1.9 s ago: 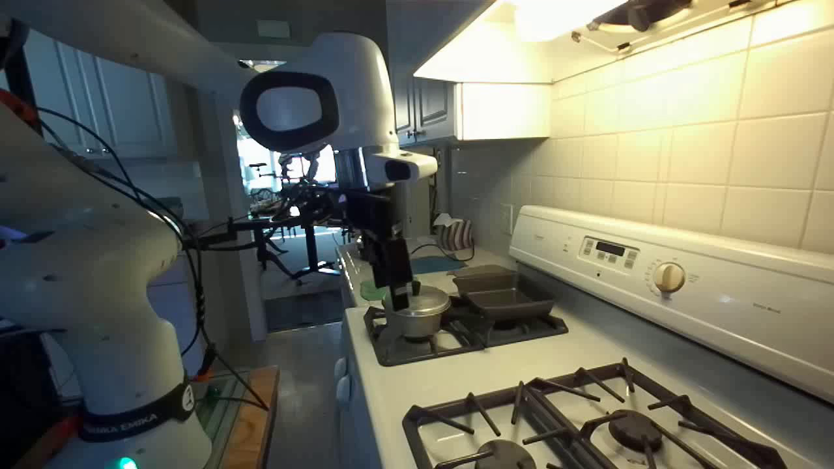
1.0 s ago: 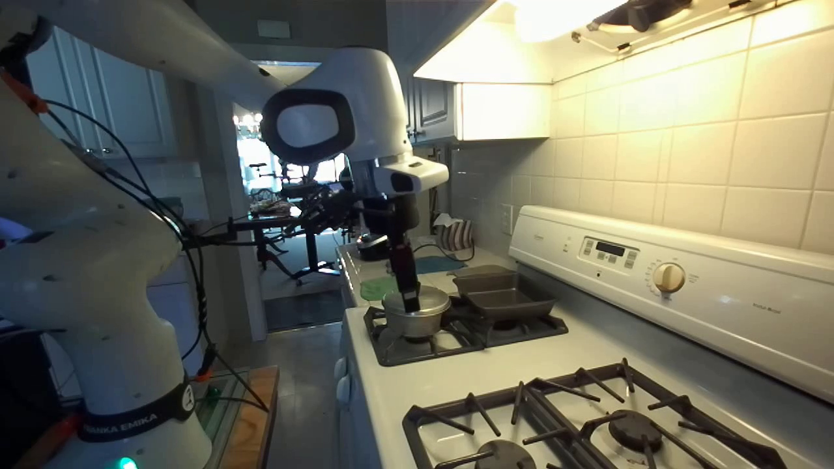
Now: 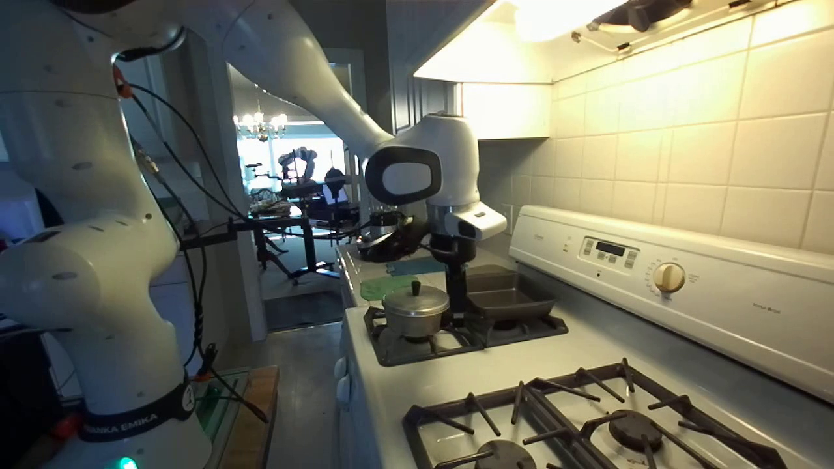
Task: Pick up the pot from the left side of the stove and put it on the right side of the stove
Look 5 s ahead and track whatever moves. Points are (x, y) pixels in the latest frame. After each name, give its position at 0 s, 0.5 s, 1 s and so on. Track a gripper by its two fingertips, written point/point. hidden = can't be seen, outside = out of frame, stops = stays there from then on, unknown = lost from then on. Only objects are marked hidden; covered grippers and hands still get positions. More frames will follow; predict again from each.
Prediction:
gripper: (459, 326)/(456, 301) (466, 332)/(470, 306) (462, 327)/(468, 303) (458, 324)/(464, 301) (453, 326)/(461, 304) (446, 327)/(456, 307) (442, 333)/(454, 314) (436, 332)/(451, 316) (440, 331)/(448, 323) stops

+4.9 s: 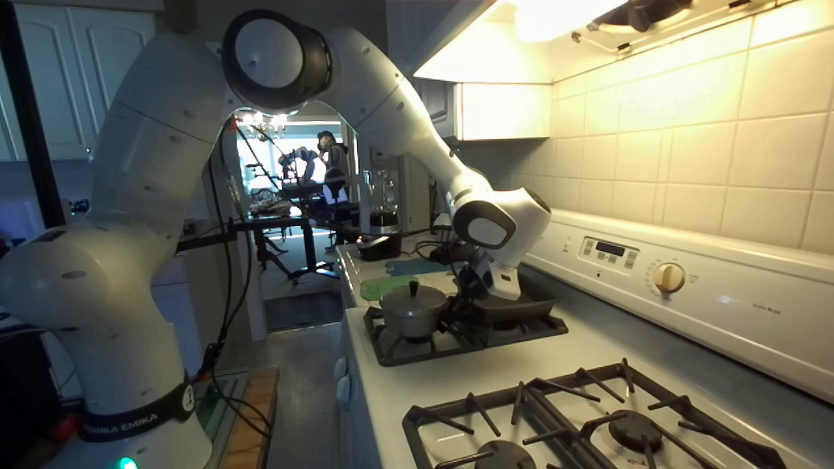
silver pot with lid and black handle: (420, 311) (416, 311) (420, 311) (425, 311) (428, 314) (432, 317) (437, 320) (441, 331) (446, 342) (452, 355) (459, 377)
gripper: (440, 331)/(447, 325) (435, 331)/(441, 325) (441, 335)/(447, 329) (445, 332)/(452, 325) (445, 338)/(453, 331) (449, 343)/(457, 335) (455, 349)/(464, 341) (459, 361)/(469, 353) (463, 375)/(475, 365) (469, 395)/(483, 385) (475, 422)/(491, 410)

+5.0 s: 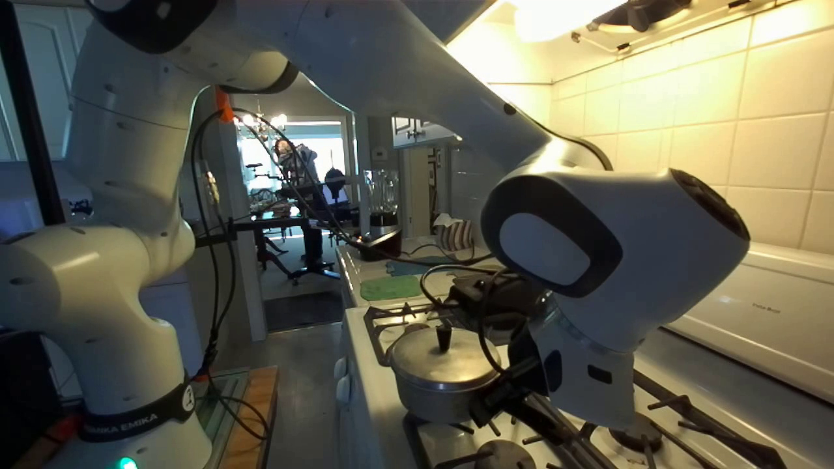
silver pot with lid and black handle: (459, 377) (468, 400) (481, 414) (494, 423) (505, 428) (513, 430) (515, 425) stops
gripper: (475, 422)/(491, 410) (487, 451)/(506, 438) outside/(527, 456) outside outside outside outside outside outside/(597, 457) (558, 457)/(592, 414) (542, 429)/(561, 387)

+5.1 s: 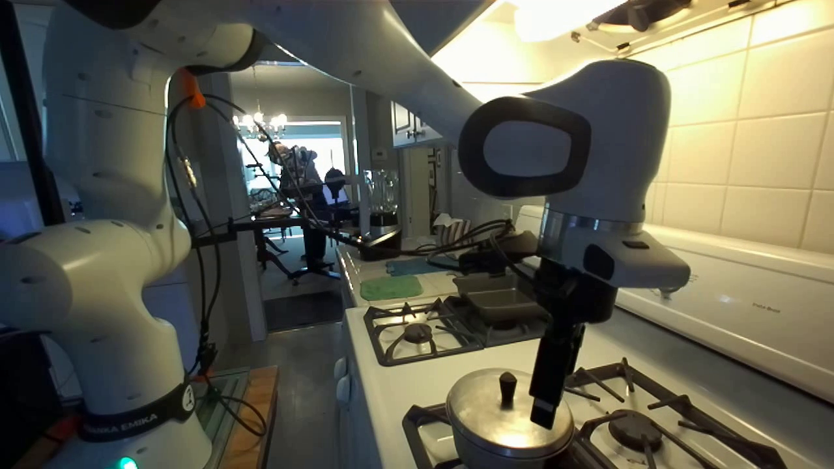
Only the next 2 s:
gripper: (541, 425)/(558, 384) (519, 383)/(520, 346) (477, 348)/(474, 314) (451, 323)/(444, 293) (437, 312)/(431, 285)

